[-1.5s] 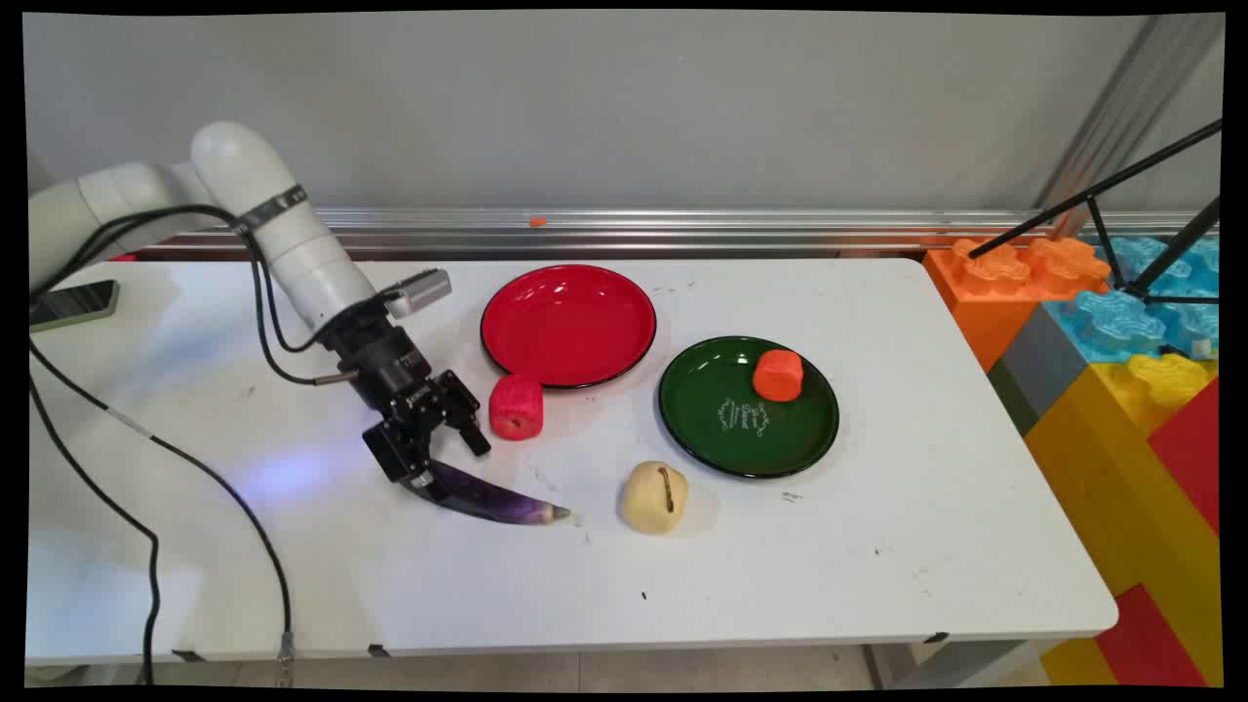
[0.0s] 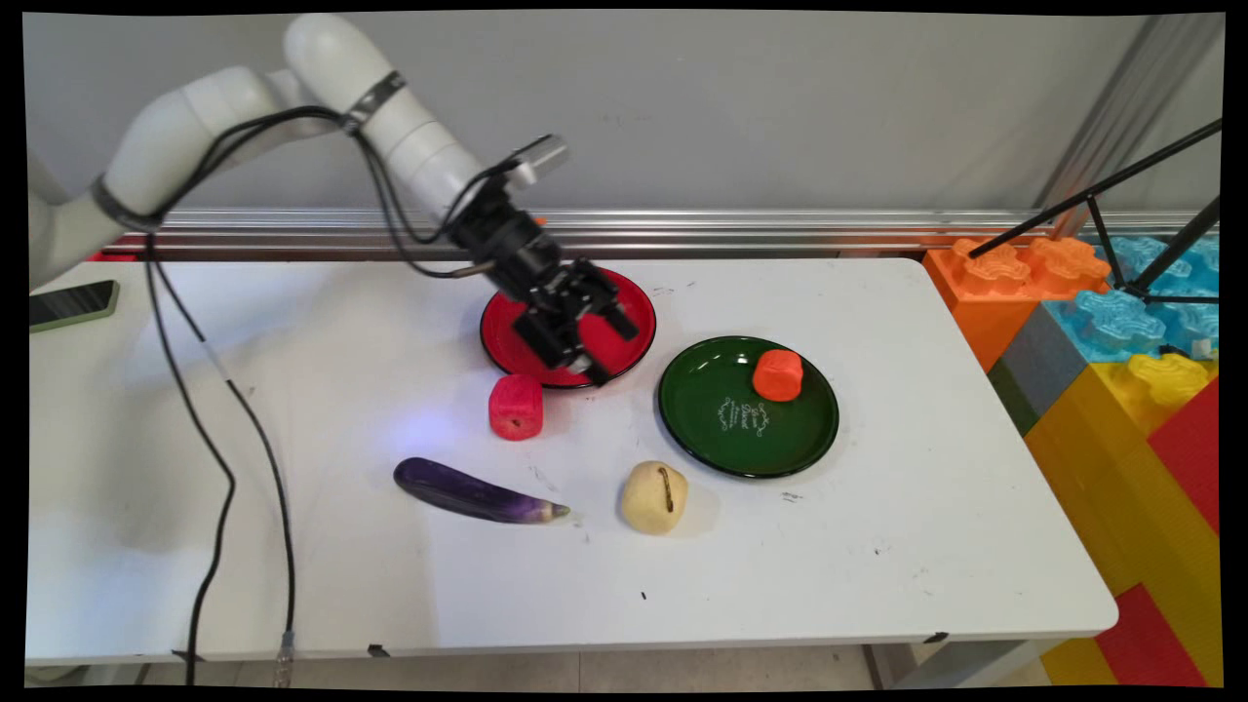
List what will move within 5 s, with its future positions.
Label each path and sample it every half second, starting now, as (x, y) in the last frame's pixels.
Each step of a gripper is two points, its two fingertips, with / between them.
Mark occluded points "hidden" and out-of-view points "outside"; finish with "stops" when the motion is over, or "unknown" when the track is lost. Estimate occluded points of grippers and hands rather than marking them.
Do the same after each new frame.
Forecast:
orange carrot chunk: (778, 374) (778, 374) (778, 374) (778, 376) (780, 381) (782, 387) (783, 382) (777, 366) (726, 370) (616, 411) (521, 456)
black two-finger gripper: (601, 378)/(632, 333) (654, 375)/(678, 329) (708, 371)/(724, 325) (753, 371)/(763, 326) (766, 383)/(774, 345) (779, 395)/(785, 365) (783, 392)/(789, 363) (777, 374)/(785, 345) (724, 378)/(738, 350) (608, 419)/(631, 389) (509, 464)/(536, 435)

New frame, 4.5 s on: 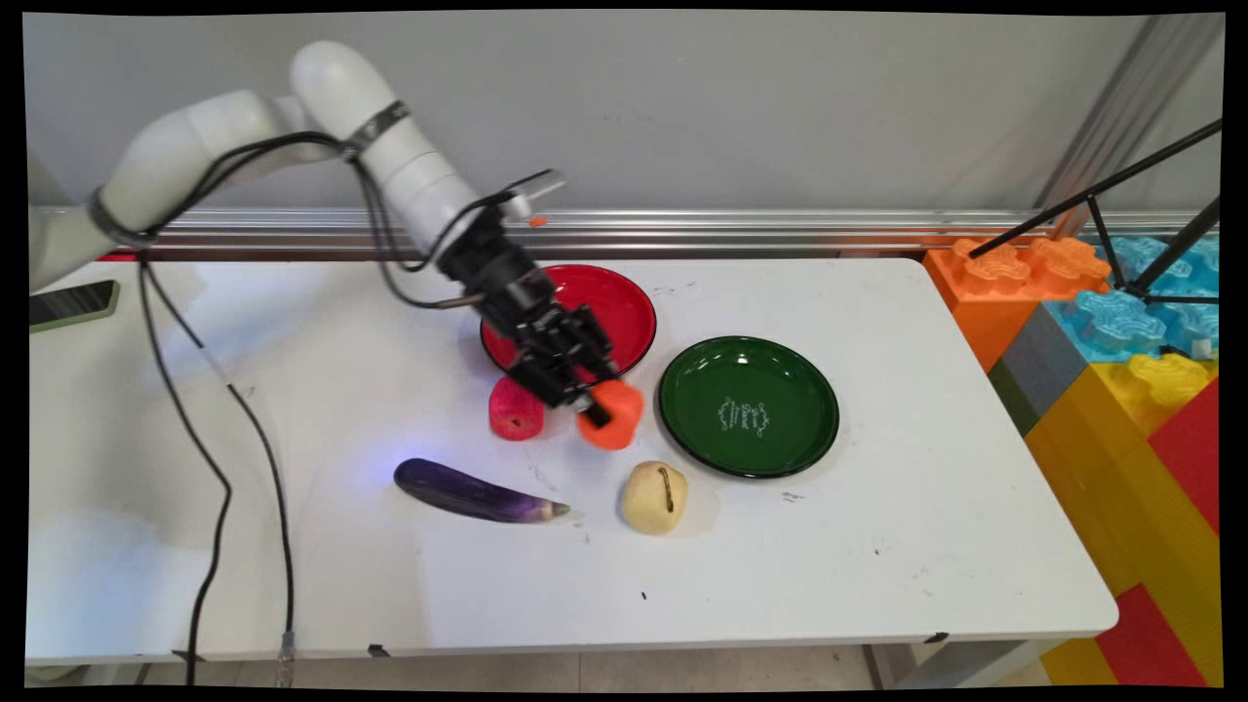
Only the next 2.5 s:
orange carrot chunk: (608, 413) (516, 459) (443, 503) (433, 528) (445, 536) (450, 542)
black two-finger gripper: (601, 421)/(624, 392) (504, 467)/(532, 438) (427, 511)/(462, 480) (417, 538)/(449, 504) (431, 546)/(465, 509) (437, 550)/(486, 511)

